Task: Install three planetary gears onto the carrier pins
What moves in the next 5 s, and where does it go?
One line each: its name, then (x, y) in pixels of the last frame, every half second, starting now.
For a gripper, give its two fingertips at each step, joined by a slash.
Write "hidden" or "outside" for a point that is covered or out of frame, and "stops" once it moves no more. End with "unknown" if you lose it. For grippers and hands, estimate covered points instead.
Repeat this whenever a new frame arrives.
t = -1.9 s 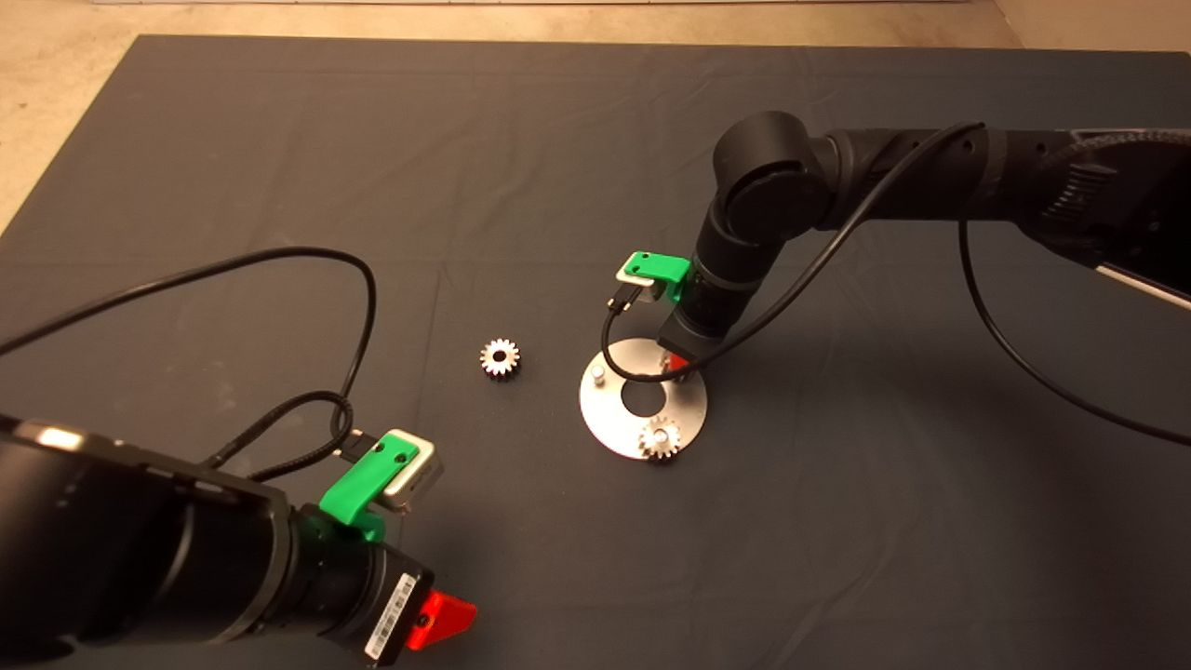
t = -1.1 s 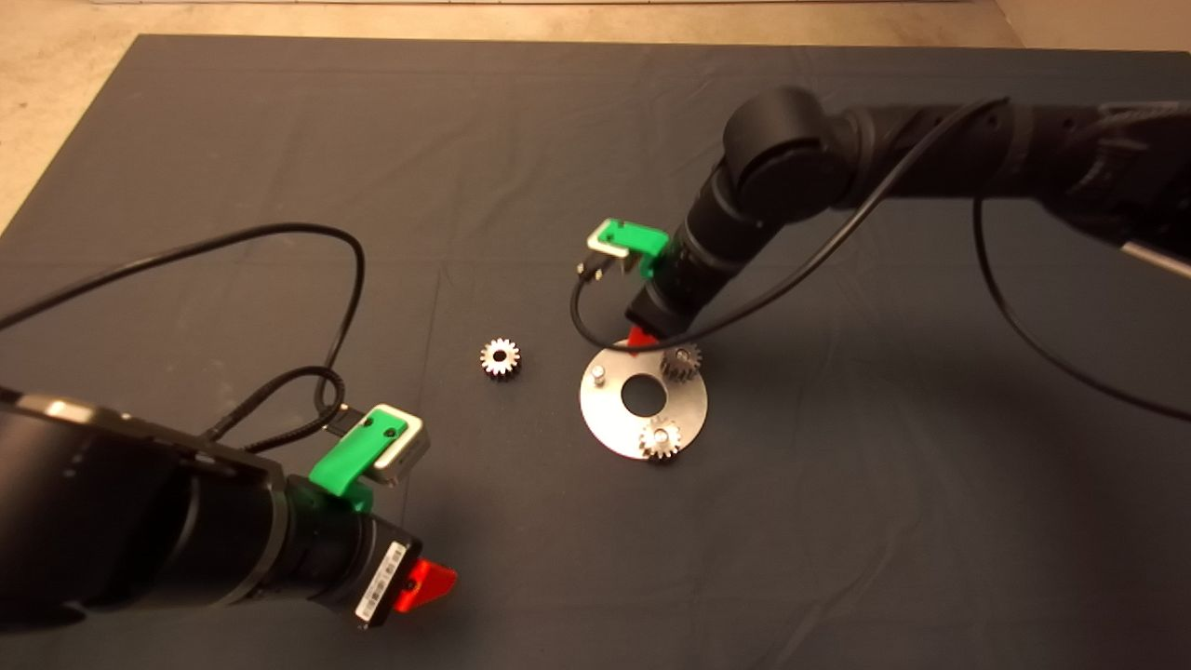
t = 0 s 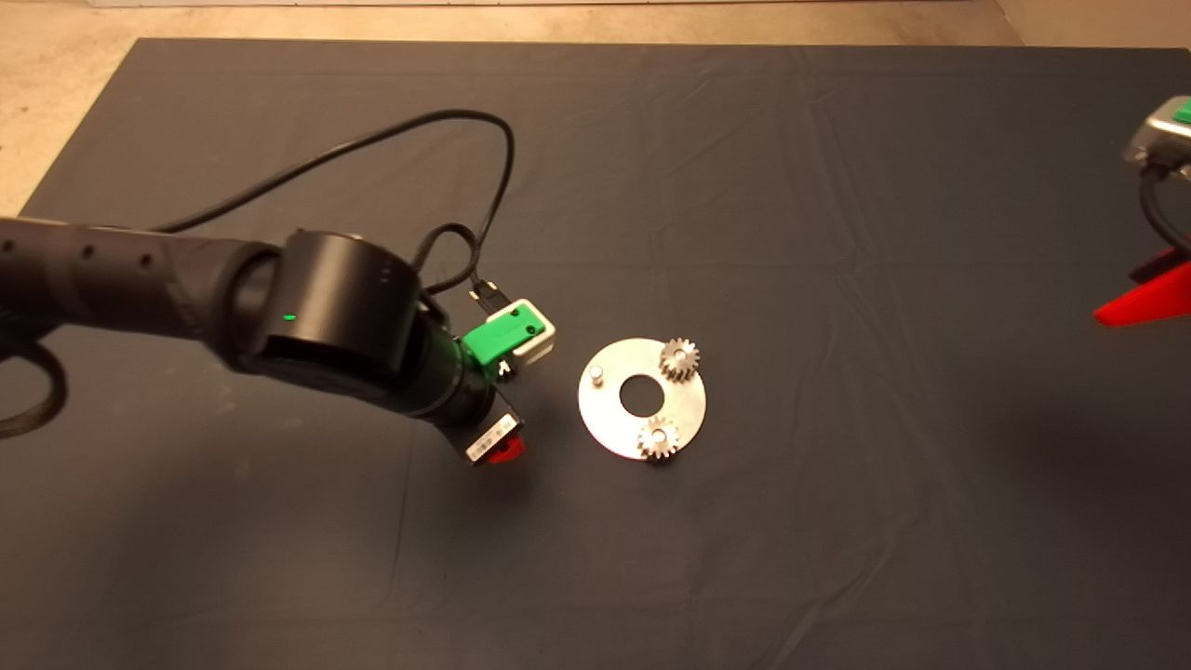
robot's left gripper: (465, 386)/(515, 444) (502, 355)/(546, 411) (504, 347)/(545, 403) (497, 338)/(536, 395) (466, 329)/(505, 383) (475, 328)/(514, 381) (477, 327)/(517, 379) (479, 338)/(519, 389) (488, 351)/(525, 396) (485, 353)/(517, 391) (489, 356)/(517, 388)
robot's right gripper: (1109, 311)/(1141, 279) (1139, 353)/(1170, 318) (1151, 388)/(1180, 348) (1166, 403)/outside (1176, 406)/outside (1177, 412)/outside stops

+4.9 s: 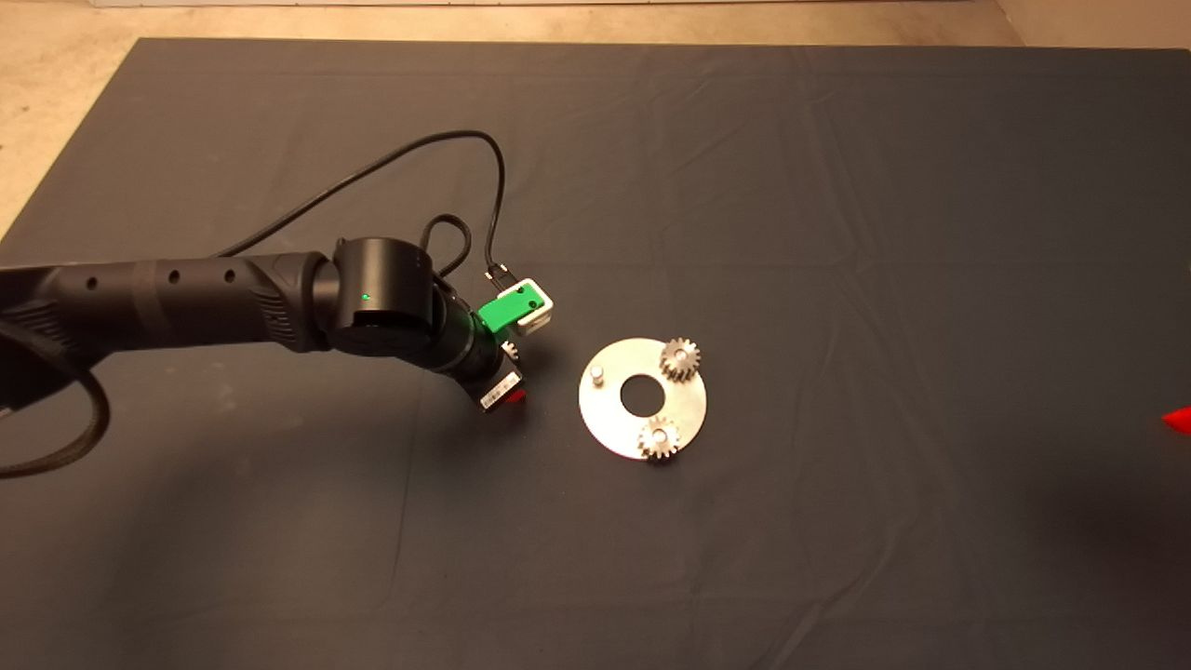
small silver gear: (499, 357) (501, 357) (502, 357) (502, 357) (512, 365) (530, 361) (552, 358) (572, 367) (584, 365) (595, 363) (600, 373)
robot's left gripper: (488, 355)/(517, 389) (491, 358)/(515, 385) (493, 360)/(512, 380) (494, 360)/(510, 378) (501, 367)/(514, 383) (514, 349)/(525, 364) (552, 377)/(563, 394) (563, 372)/(574, 387) (573, 368)/(584, 382) (586, 365)/(597, 380) (595, 378)/(606, 392)

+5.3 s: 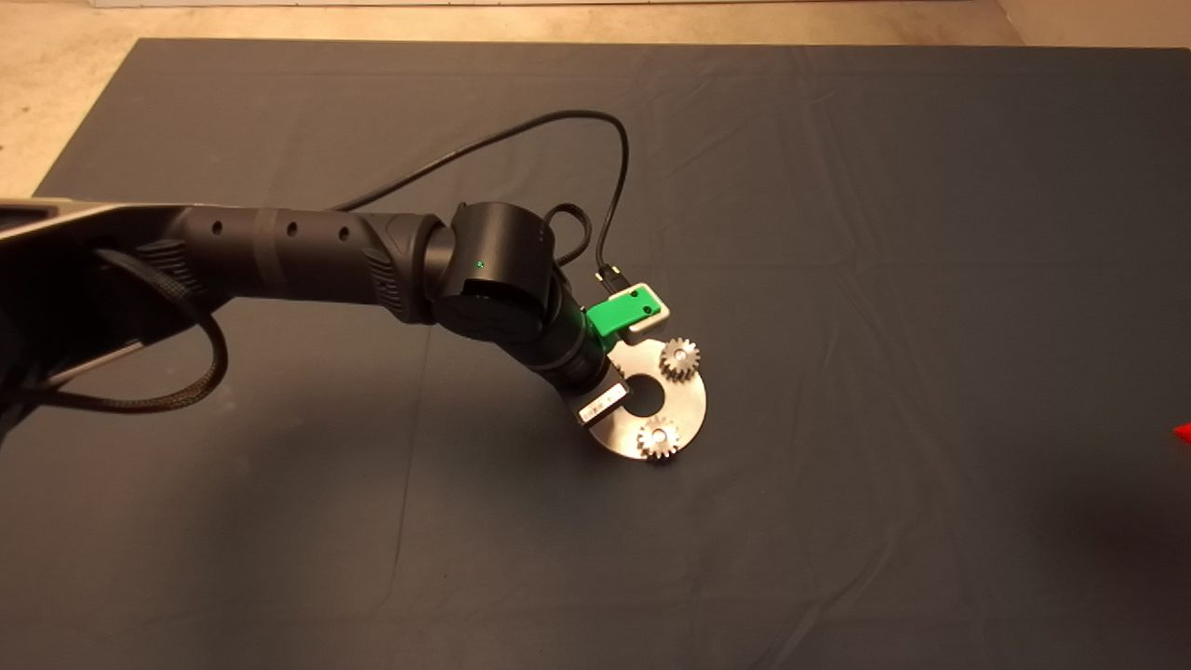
small silver gear: (601, 374) (601, 370) (599, 369) (600, 367) (601, 365) (601, 365) (601, 365) (600, 365) (599, 365) (599, 365) (572, 375)
robot's left gripper: (596, 381)/(606, 395) (592, 374)/(602, 388) (590, 372)/(600, 386) (591, 367)/(600, 381) (592, 363)/(601, 377) (590, 363)/(599, 377) (589, 361)/(598, 375) (588, 364)/(597, 378) (586, 364)/(594, 379) (586, 367)/(594, 382) (549, 390)/(557, 404)

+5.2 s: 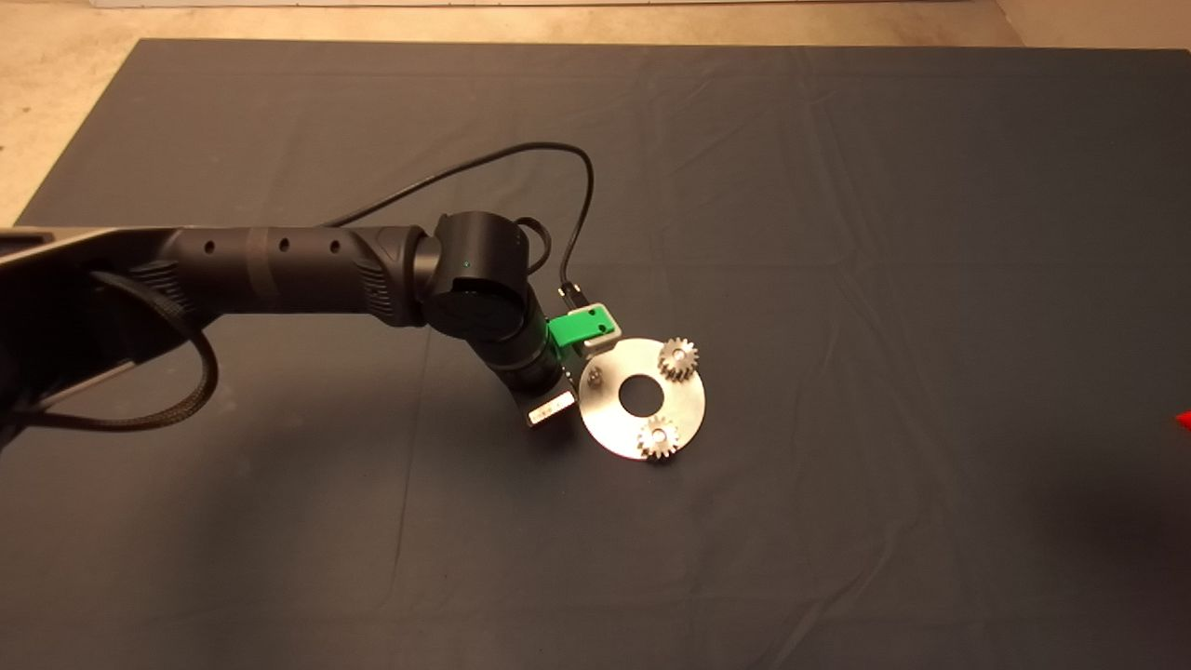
small silver gear: (556, 381) (556, 368) (555, 357) hidden hidden hidden hidden hidden hidden hidden hidden
robot's left gripper: (543, 388)/(551, 402) (546, 373)/(554, 386) (541, 360)/(549, 374) (569, 373)/(577, 387) (564, 359)/(571, 373) (567, 361)/(575, 375) (573, 365)/(581, 379) (585, 368)/(593, 382) (586, 366)/(594, 380) (586, 363)/(594, 377) (588, 375)/(596, 389)

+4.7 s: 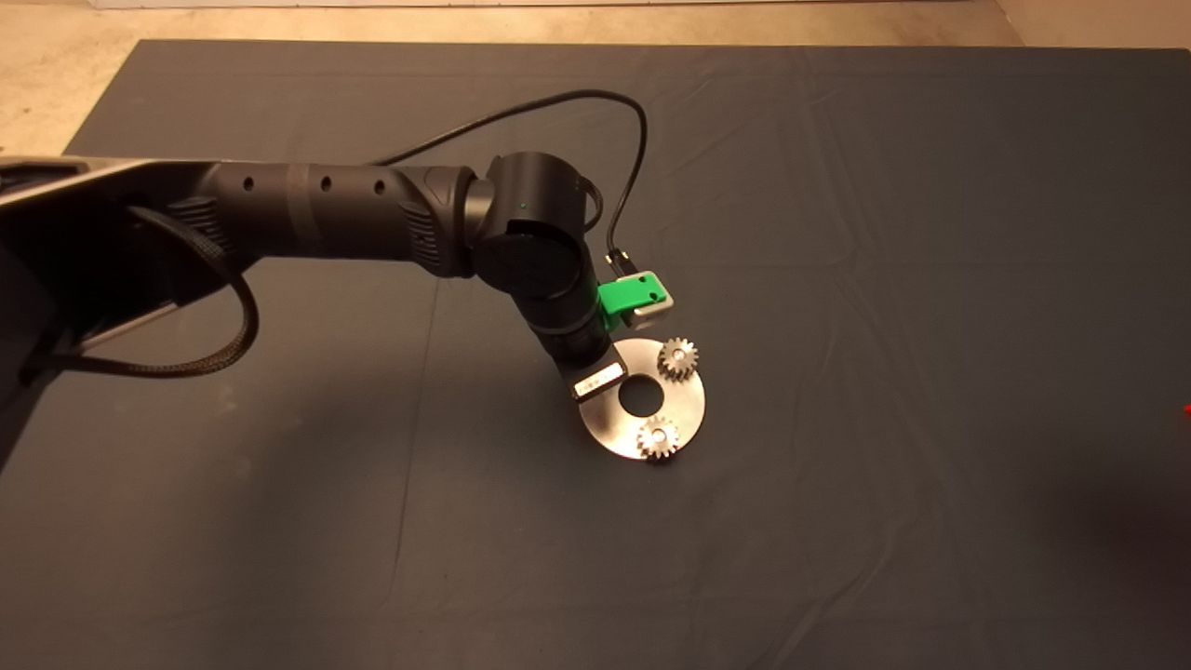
robot's left gripper: (586, 365)/(594, 378) (587, 374)/(595, 388) (587, 373)/(595, 386) (587, 373)/(594, 386) (587, 373)/(594, 386) (584, 368)/(591, 381) (583, 367)/(590, 380) (564, 366)/(570, 380) (559, 365)/(566, 378) (565, 365)/(571, 379) (575, 365)/(581, 379)

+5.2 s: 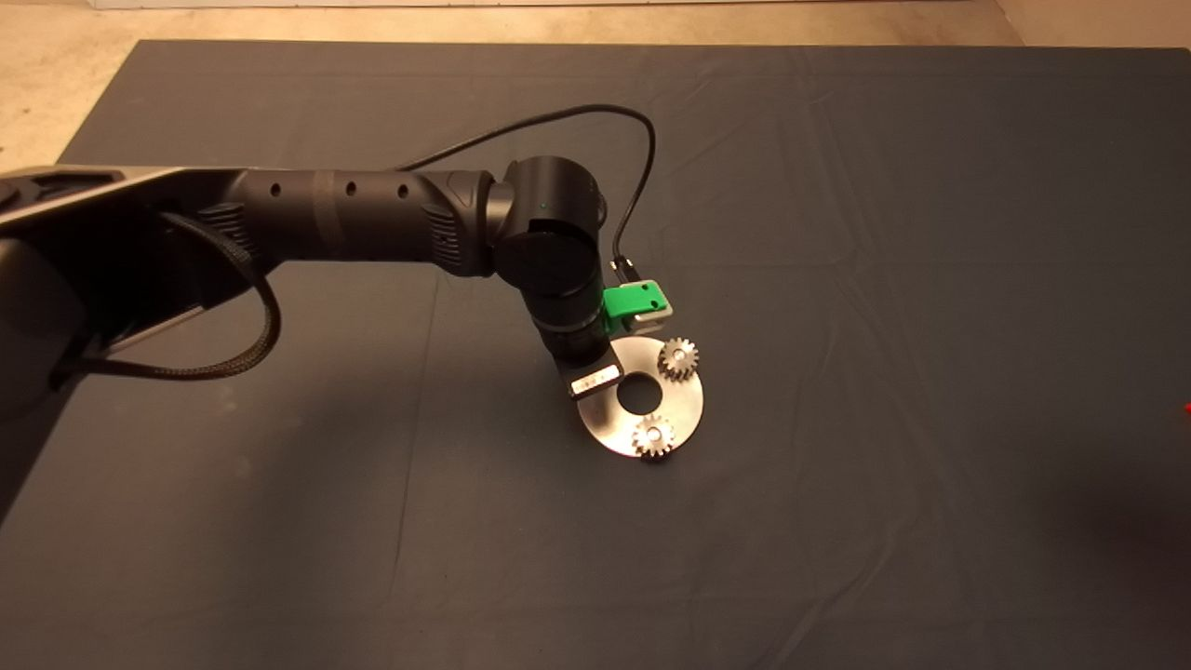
robot's left gripper: (583, 367)/(590, 380) (584, 367)/(591, 379) (584, 367)/(591, 379) (586, 367)/(593, 379) (587, 366)/(595, 380) (587, 365)/(598, 384) (588, 364)/(603, 390) (588, 363)/(604, 393) (584, 357)/(601, 387) (528, 309)/(551, 341) (390, 394)/(425, 425)
robot's right gripper: outside outside outside outside outside outside outside outside outside outside (1116, 465)/(1152, 436)

